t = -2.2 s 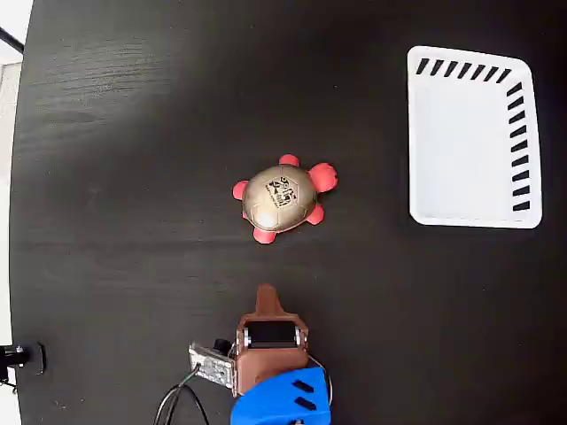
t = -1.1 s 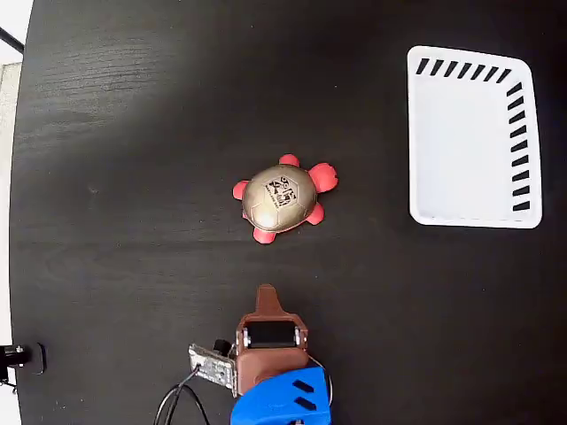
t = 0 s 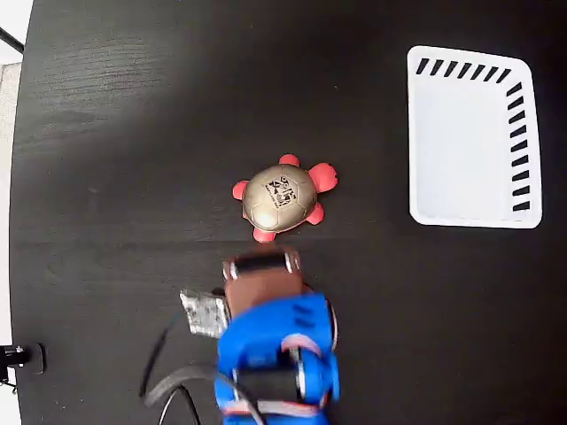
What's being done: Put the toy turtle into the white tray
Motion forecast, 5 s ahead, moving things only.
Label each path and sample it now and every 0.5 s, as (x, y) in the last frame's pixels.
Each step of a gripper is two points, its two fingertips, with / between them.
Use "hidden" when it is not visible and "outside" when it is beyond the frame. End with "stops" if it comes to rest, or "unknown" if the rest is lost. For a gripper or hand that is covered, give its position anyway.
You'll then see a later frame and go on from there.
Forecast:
red toy turtle with gold shell: (283, 197) (283, 197) (283, 197) (283, 197) (283, 197) (283, 198) (284, 199) (285, 201) (287, 206) (291, 194) (307, 161)
brown gripper on blue arm: (261, 251)/(263, 259) (270, 215)/(275, 226) (264, 193)/(280, 224) (257, 173)/(285, 224) (251, 156)/(290, 224) (256, 162)/(296, 224) (261, 167)/(296, 228) (266, 172)/(296, 231) (274, 180)/(295, 234) (280, 166)/(300, 223) (298, 131)/(316, 192)

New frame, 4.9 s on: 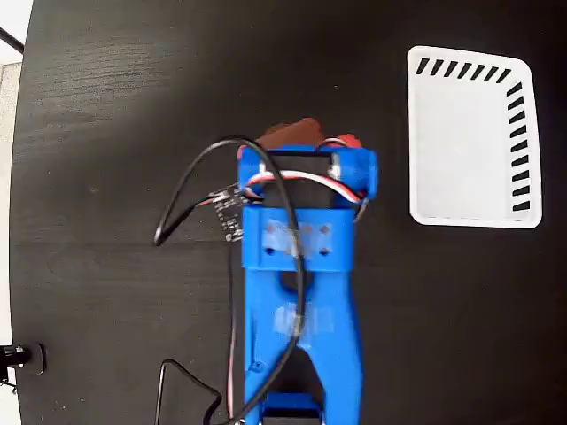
red toy turtle with gold shell: (297, 169) (342, 139) (462, 141) (484, 146) (484, 144) (481, 142) (472, 143) (473, 144) hidden (474, 144) (474, 144)
brown gripper on blue arm: (286, 140)/(306, 200) (336, 109)/(348, 172) (481, 119)/(443, 161) (507, 126)/(462, 164) (507, 124)/(462, 162) (505, 114)/(461, 160) (497, 102)/(459, 162) (469, 148)/(458, 158) (443, 97)/(438, 104) (290, 124)/(290, 133) (260, 228)/(260, 236)

